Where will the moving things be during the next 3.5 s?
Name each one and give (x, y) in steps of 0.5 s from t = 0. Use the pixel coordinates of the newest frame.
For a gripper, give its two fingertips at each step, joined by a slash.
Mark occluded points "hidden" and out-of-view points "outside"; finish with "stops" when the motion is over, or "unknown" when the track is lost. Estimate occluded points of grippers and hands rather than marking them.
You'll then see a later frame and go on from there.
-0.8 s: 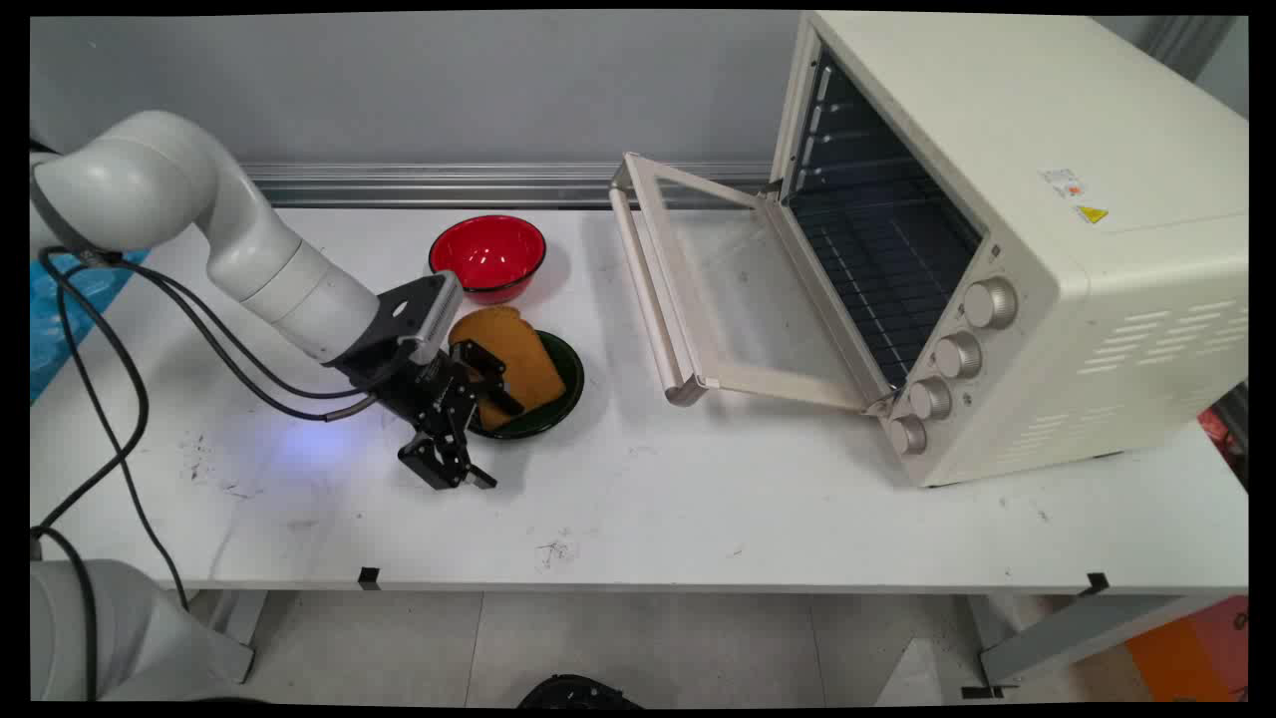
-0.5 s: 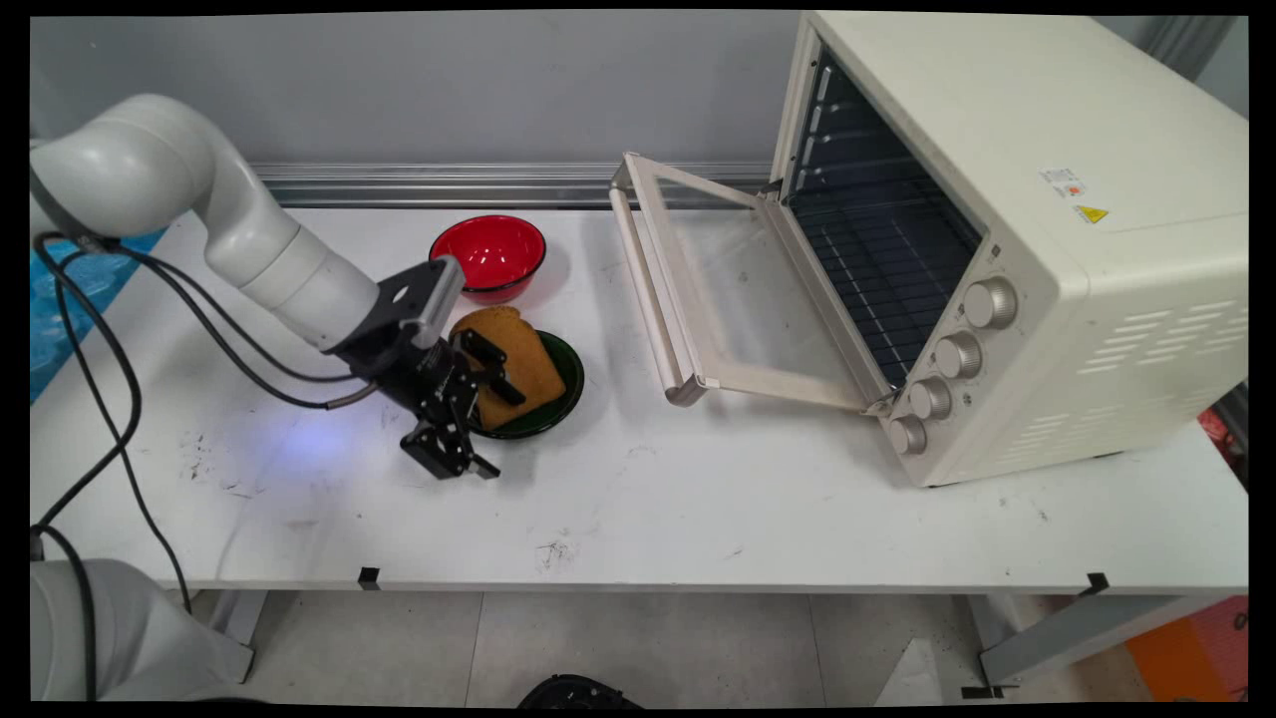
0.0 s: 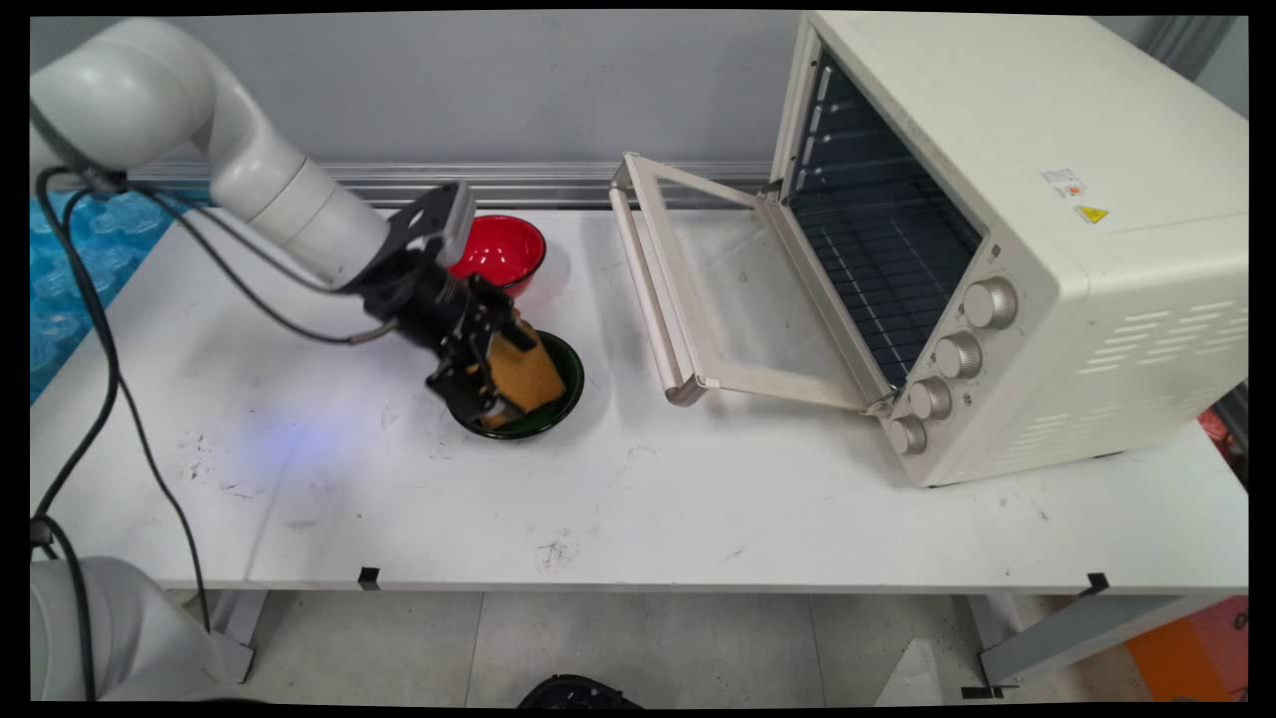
toaster oven glass door: (738, 287) (738, 287) (738, 287) (738, 287) (738, 287) (744, 278) (760, 260) (770, 249)
black robot gripper: (532, 345)/(514, 413) (566, 311)/(550, 353) (606, 321)/(598, 331) (632, 322)/(627, 334) (662, 319)/(657, 331) (688, 297)/(682, 308) (713, 263)/(707, 273) (728, 243)/(722, 253)

